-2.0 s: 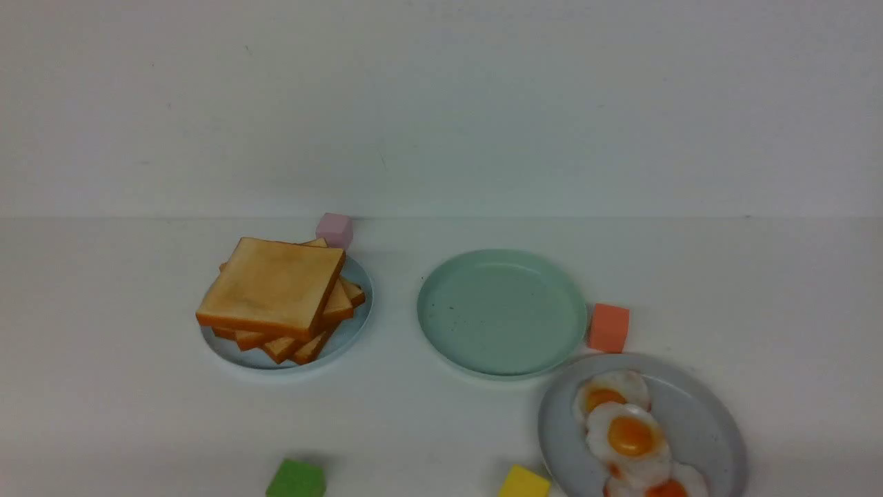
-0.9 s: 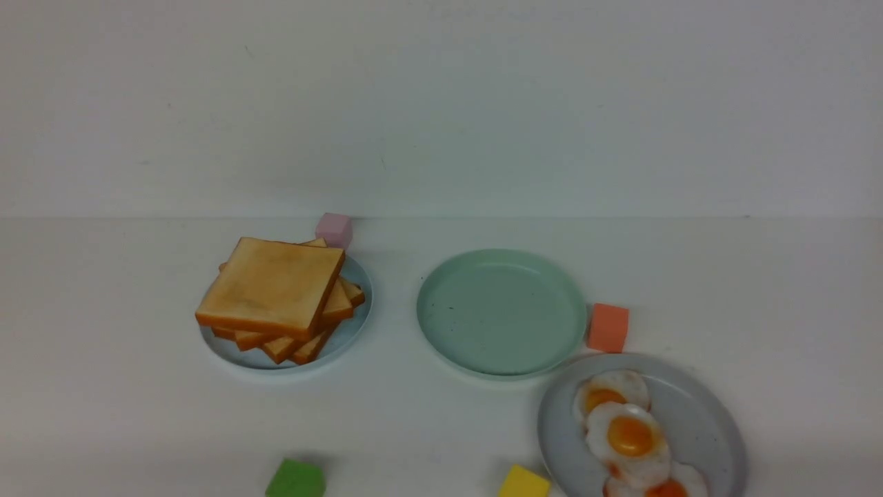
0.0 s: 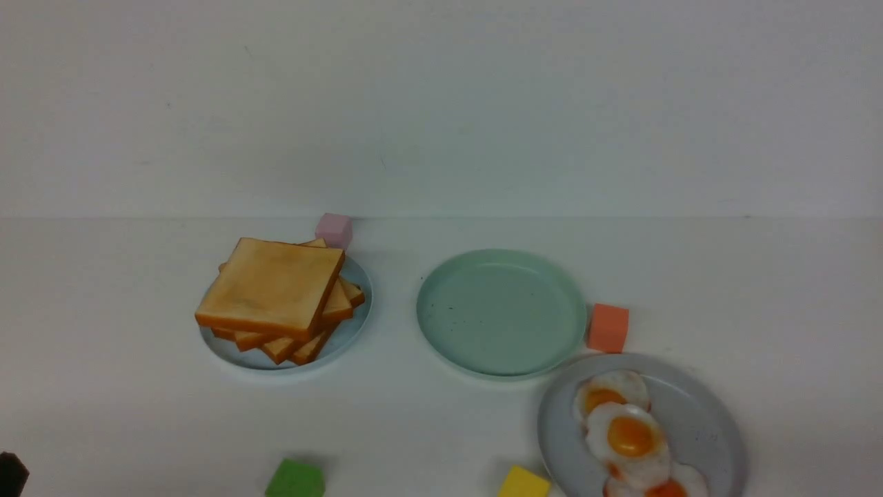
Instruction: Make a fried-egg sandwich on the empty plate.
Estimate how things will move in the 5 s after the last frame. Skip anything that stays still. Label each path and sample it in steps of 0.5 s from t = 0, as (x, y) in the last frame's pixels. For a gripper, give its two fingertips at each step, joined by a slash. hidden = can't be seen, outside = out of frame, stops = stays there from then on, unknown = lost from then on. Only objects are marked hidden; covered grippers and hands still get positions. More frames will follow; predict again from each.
robot's left gripper: outside/(13, 474) outside outside (101, 303)/(134, 285) (175, 278)/(212, 265) (197, 321)/(230, 307) (216, 320)/(232, 313) (211, 294)/(222, 290) (192, 293)/(227, 271) (220, 301)/(240, 272) (234, 307)/(249, 285)
robot's right gripper: outside outside outside (865, 279)/outside (740, 386)/(762, 382) (734, 382)/(755, 377) (732, 380)/(753, 376) (731, 385)/(752, 380) (730, 384)/(751, 380) (717, 380)/(738, 378) (717, 380)/(738, 378)

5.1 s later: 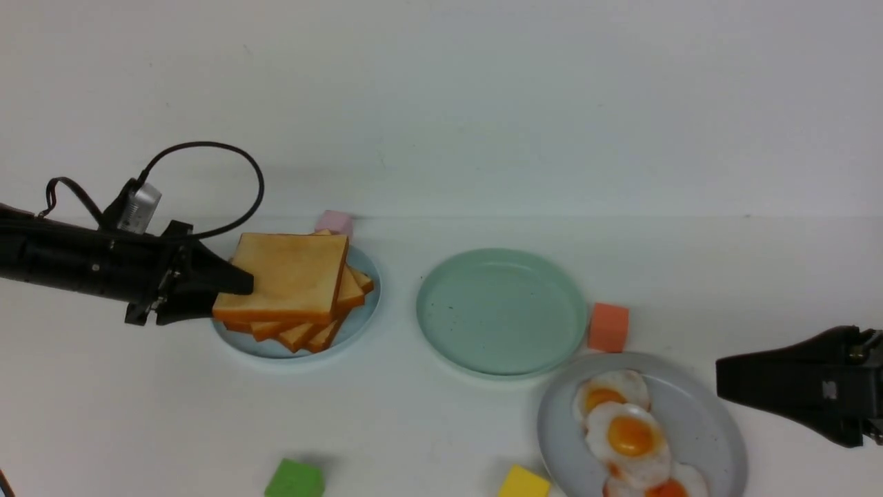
toast slice: (281, 277) (283, 277) (319, 248) (501, 261) (503, 268) (498, 287) (496, 313) stops
robot's left gripper: (238, 307)/(252, 286) (243, 300)/(247, 294) (238, 253)/(242, 247) (479, 288)/(484, 283) (479, 287)/(485, 282) (466, 305)/(479, 297) (405, 319)/(447, 304) (373, 261)/(409, 266) (426, 439)/(426, 439) (452, 460)/(452, 460) (445, 446)/(445, 446)
robot's right gripper: (717, 380)/(738, 378) (716, 388)/(736, 386) (716, 389)/(736, 386) (778, 388)/(809, 387) (788, 387)/(821, 389) (784, 387)/(817, 388) (793, 378)/(834, 378) (688, 406)/(749, 402) (643, 409)/(687, 415) (620, 422)/(658, 433) (648, 436)/(657, 439)

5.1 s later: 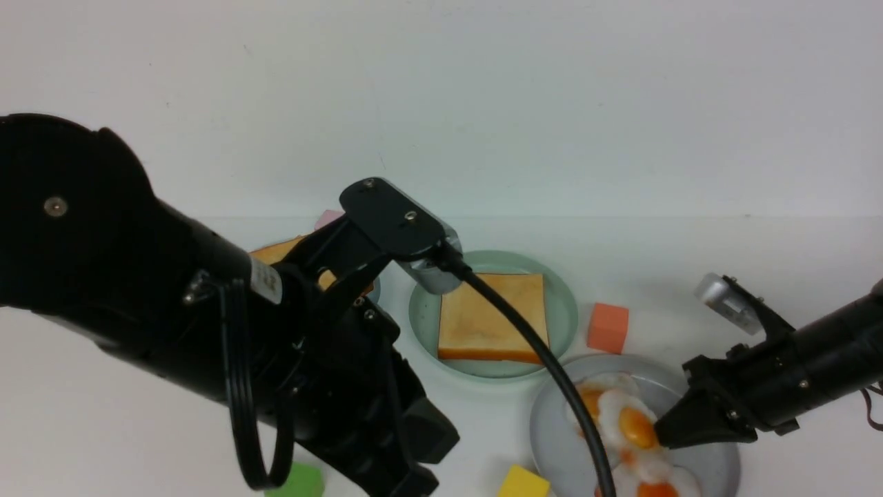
toast slice: (295, 286) (295, 286) (295, 286) (295, 286) (295, 286) (295, 286) (295, 286) (296, 289) (297, 294) (299, 250) (436, 236)
fried egg: (633, 435) (582, 381) (531, 327) (490, 287) (491, 302) stops
robot's left gripper: (444, 445)/(444, 445) (439, 443)/(439, 444) (336, 388)/(337, 389) (296, 370)/(298, 371) (295, 278)/(301, 280) (211, 305)/(234, 291) (229, 332)/(271, 299) (274, 320)/(296, 297) (251, 332)/(268, 320) (250, 282)/(267, 271) (416, 284)/(430, 276)
robot's right gripper: (658, 436)/(661, 437) (668, 391)/(669, 391) (567, 233)/(570, 233) (516, 284)/(521, 284) (512, 248)/(560, 245) (509, 196)/(559, 175) (546, 313)/(594, 277) (549, 308)/(599, 273) (552, 314)/(602, 279) (554, 314)/(603, 279) (639, 272)/(667, 259)

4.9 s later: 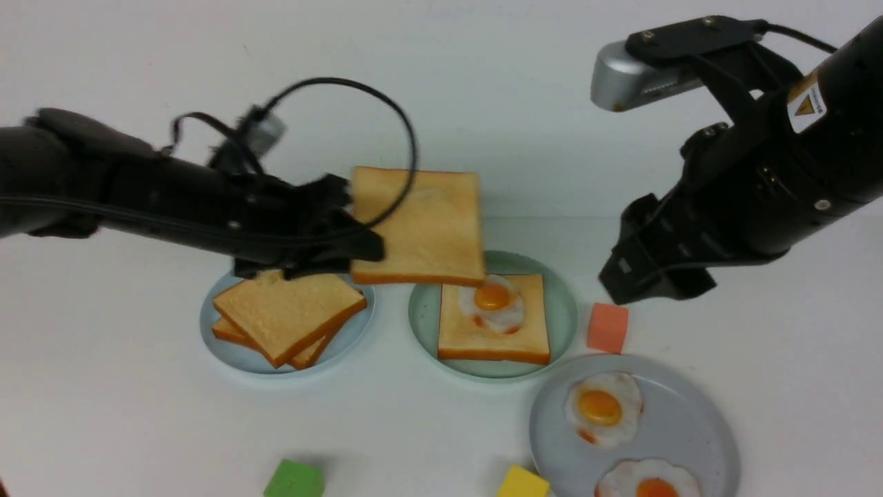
toast slice: (417, 226) (490, 261) (496, 287) (499, 296) stops
robot's left gripper: (368, 261)/(383, 252) (452, 291)/(465, 283) (459, 319)/(471, 309) (458, 326)/(473, 313) (436, 325)/(467, 303) (367, 281)/(405, 266) (180, 237)/(181, 237) (170, 218)/(170, 218) outside outside outside
robot's right gripper: (610, 288)/(659, 262) (659, 266)/(659, 266) (662, 265)/(662, 265) (662, 266)/(663, 266) (657, 266)/(659, 266) (656, 267)/(658, 266) (641, 243)/(644, 242) (642, 211)/(645, 210) (748, 257)/(752, 256) outside outside

